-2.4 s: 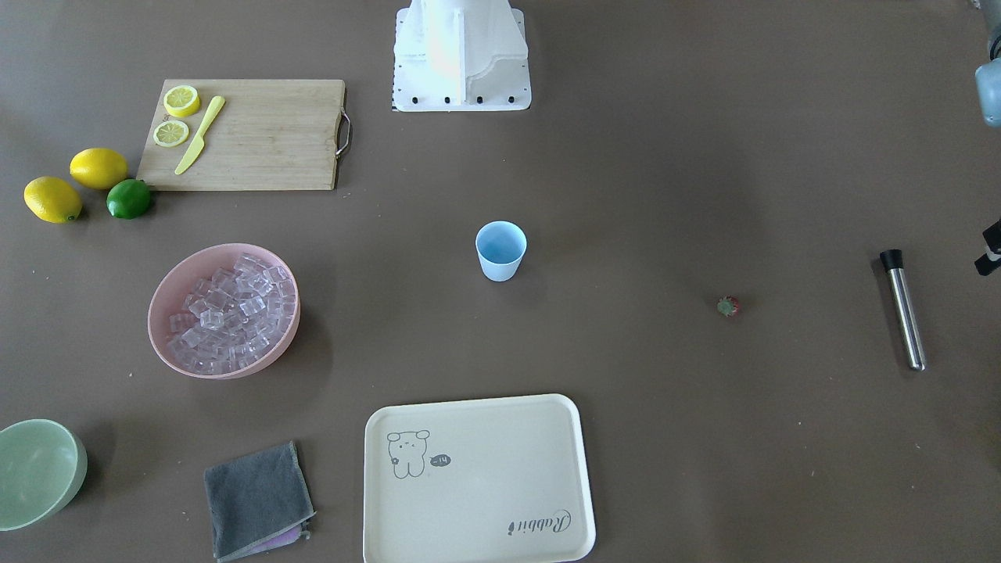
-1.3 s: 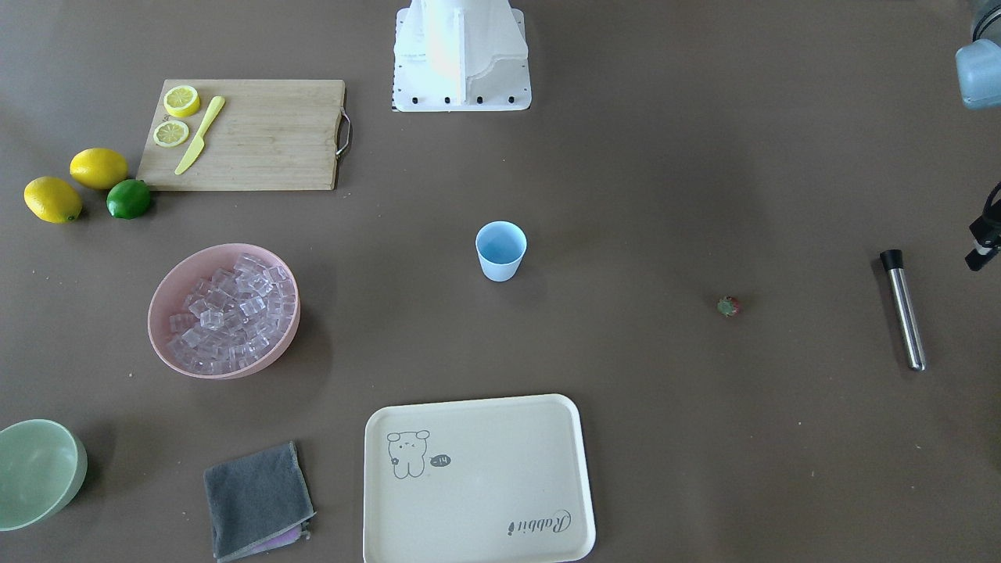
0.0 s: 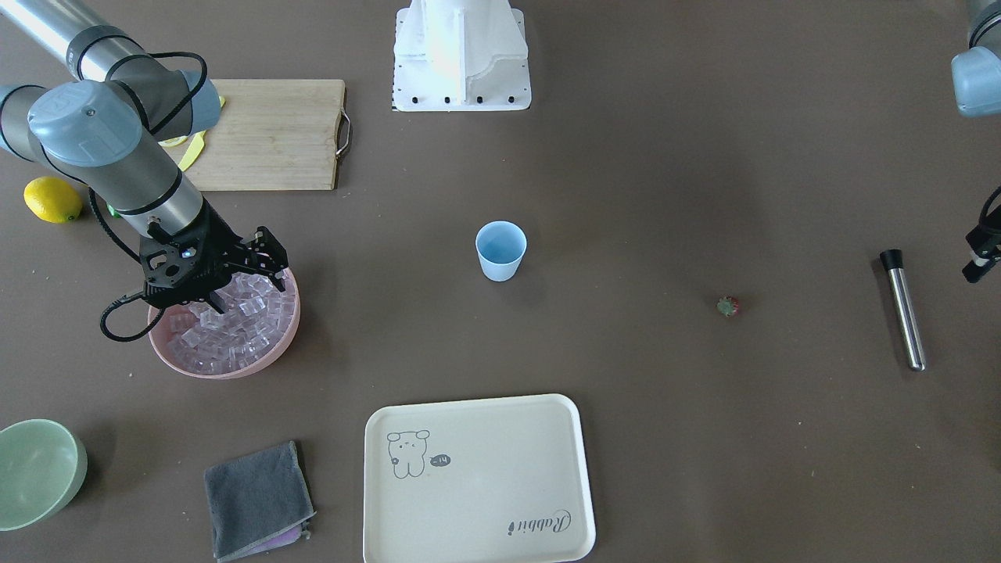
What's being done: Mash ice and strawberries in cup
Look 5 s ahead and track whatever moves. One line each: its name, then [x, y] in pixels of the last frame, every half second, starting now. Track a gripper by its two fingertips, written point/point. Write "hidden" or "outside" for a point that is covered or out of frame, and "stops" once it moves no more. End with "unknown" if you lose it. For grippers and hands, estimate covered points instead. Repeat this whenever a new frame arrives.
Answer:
clear ice cube: [252, 305] [252, 305] [252, 305] [252, 305] [253, 305] [255, 305] [252, 302] [342, 274] [455, 238] [496, 219] [500, 225]
robot's right gripper: [281, 289]/[226, 309] [271, 297]/[218, 314] [270, 300]/[219, 316] [280, 295]/[230, 310] [278, 298]/[231, 312] [271, 305]/[247, 312] [267, 306]/[250, 311] [302, 296]/[283, 302] [460, 246]/[441, 250] [513, 223]/[495, 226] [509, 233]/[492, 235]

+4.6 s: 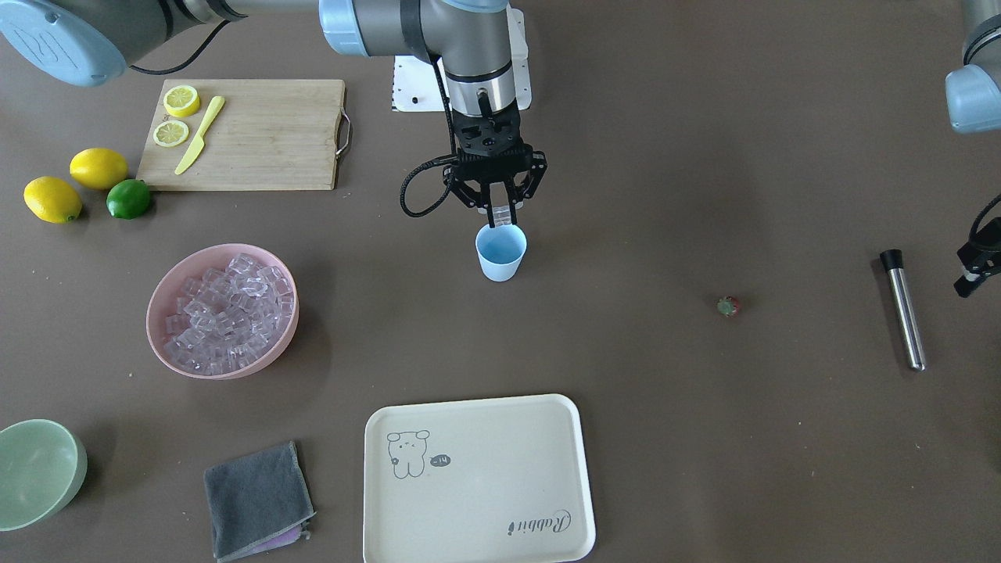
clear ice cube: [502, 216] [500, 227] [500, 237] [501, 245] [502, 254] stops
robot's left gripper: outside/[959, 291] outside/[958, 290] outside/[954, 292] outside/[953, 293] outside/[953, 292] outside/[946, 292] outside/[934, 294] outside/[933, 291] [995, 308]/[927, 295] [992, 312]/[924, 300] [992, 319]/[925, 306]
robot's right gripper: [512, 223]/[494, 226] [509, 234]/[492, 237] [512, 244]/[495, 246] [531, 243]/[478, 251] [421, 258]/[353, 270] [288, 286]/[217, 305] [255, 305]/[190, 331] [217, 311]/[153, 339] [243, 303]/[183, 329] [245, 302]/[189, 328] [232, 310]/[179, 334]

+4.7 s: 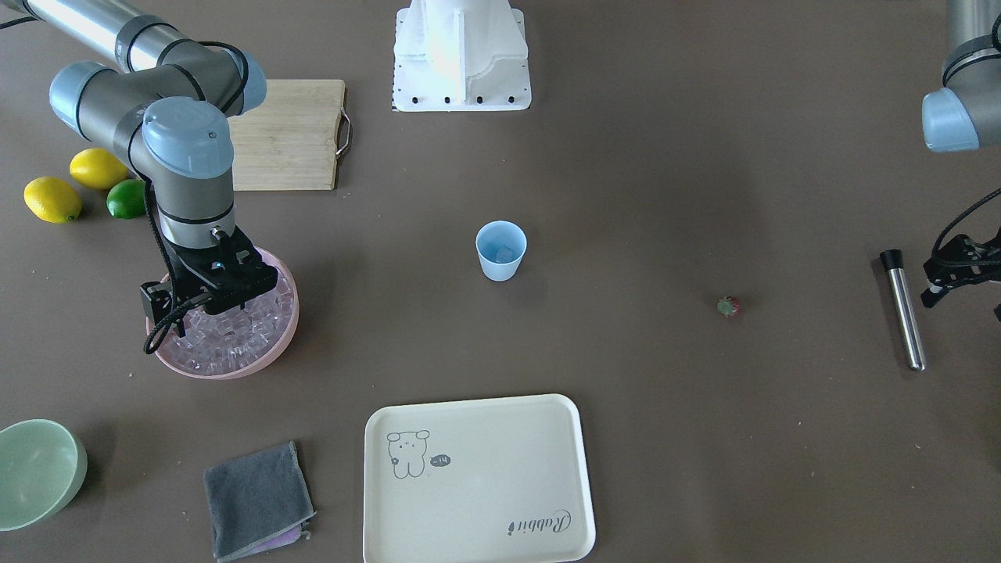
robot's right gripper: [237, 306]/[182, 332] [229, 312]/[180, 334] [223, 315]/[182, 334] [222, 319]/[187, 335] [219, 322]/[192, 335] [215, 325]/[201, 331] [214, 322]/[195, 332] [221, 313]/[172, 336] stops

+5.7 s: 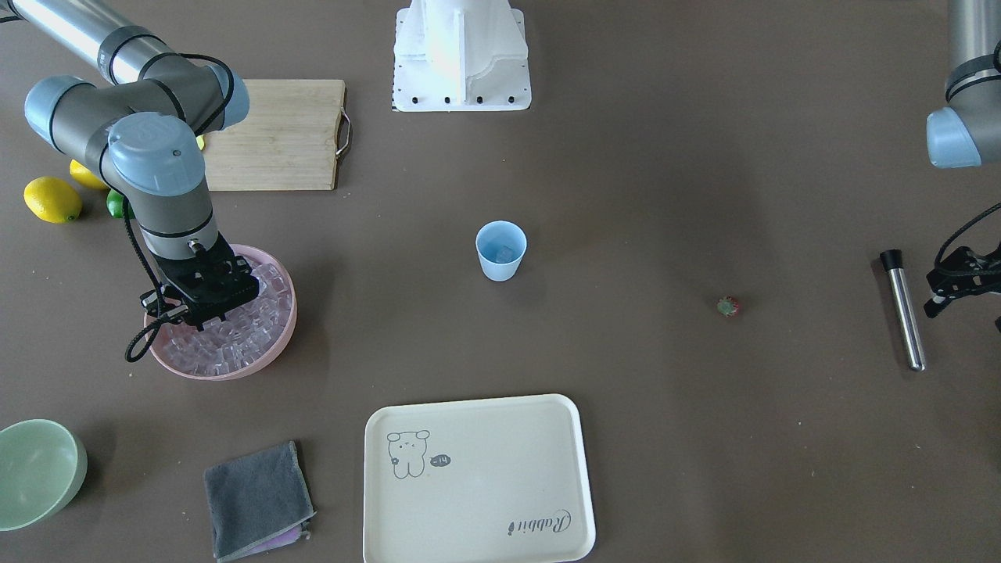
clear ice cube: [211, 322] [260, 303] [323, 280] [495, 231] [503, 229] [503, 241] [502, 252] stops
robot's left gripper: [992, 326]/[927, 312] [992, 327]/[927, 313] [992, 330]/[927, 316] [993, 333]/[927, 319] [992, 333]/[926, 319] [991, 335]/[925, 321] [988, 338]/[922, 324] [976, 338]/[910, 323] [948, 341]/[885, 325] [939, 344]/[876, 327] [932, 347]/[869, 329]
robot's right gripper: [220, 318]/[199, 327] [228, 313]/[210, 321] [359, 275]/[340, 282] [497, 237]/[480, 241] [510, 230]/[494, 234] [508, 234]/[492, 238] [524, 240]/[478, 251] [404, 276]/[343, 298] [247, 293]/[181, 322] [217, 302]/[154, 330] [228, 306]/[165, 324]

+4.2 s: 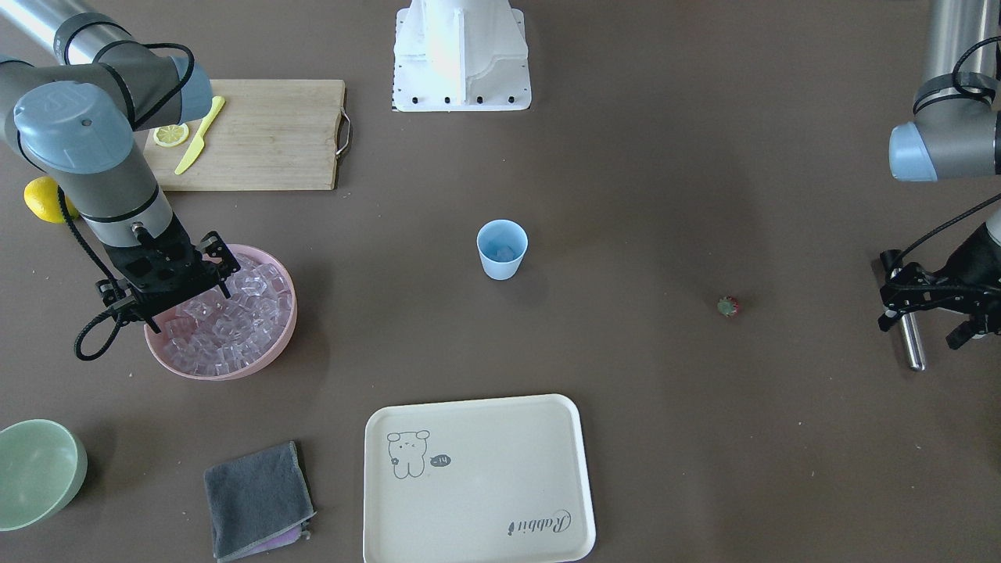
robot's left gripper: [943, 343]/[880, 326] [938, 345]/[875, 327] [928, 348]/[865, 330] stops
robot's right gripper: [221, 297]/[157, 328] [223, 303]/[160, 327] [232, 307]/[169, 323] [234, 314]/[172, 328] [232, 318]/[169, 330] [232, 327]/[171, 337] [220, 334]/[191, 338] [218, 334]/[195, 337] [212, 335]/[199, 337] [212, 327]/[162, 333] [218, 325]/[159, 331]

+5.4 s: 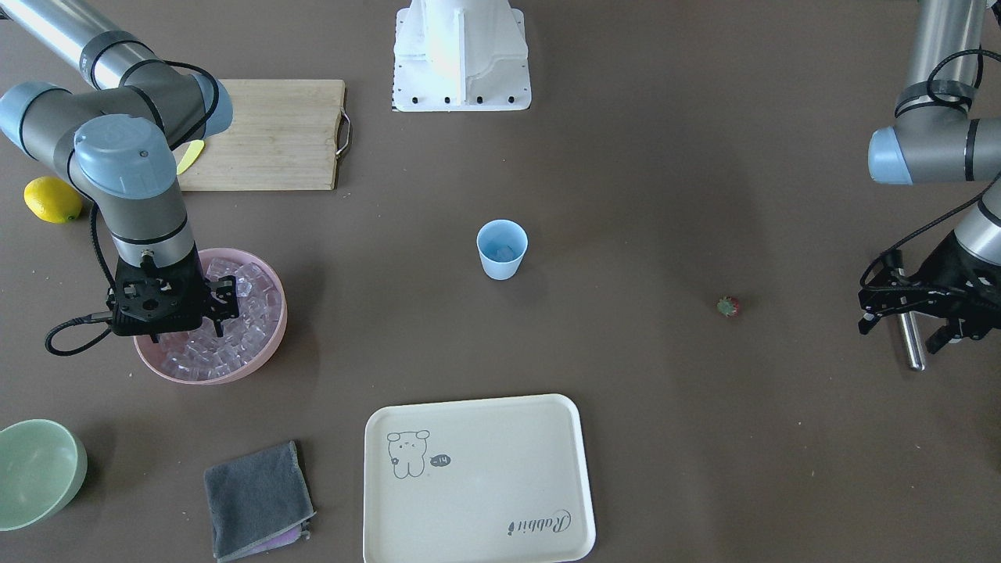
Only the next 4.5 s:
clear ice cube: [199, 342] [197, 347] [196, 350] [216, 338] [283, 294] [350, 249] [415, 221] [478, 228] [497, 238] [499, 248]
robot's left gripper: [923, 347]/[861, 330] [922, 350]/[860, 332] [921, 350]/[859, 333] [921, 351]/[859, 333] [921, 350]/[859, 333] [922, 351]/[859, 334] [920, 357]/[857, 339] [913, 361]/[850, 344] [905, 360]/[843, 344] [857, 348]/[797, 330]
robot's right gripper: [218, 332]/[159, 338] [220, 342]/[164, 347] [220, 349]/[166, 355] [210, 352]/[184, 355] [211, 343]/[184, 347] [277, 278]/[249, 281] [446, 226]/[421, 229] [504, 235]/[482, 238] [515, 236]/[491, 238] [533, 236]/[473, 244]

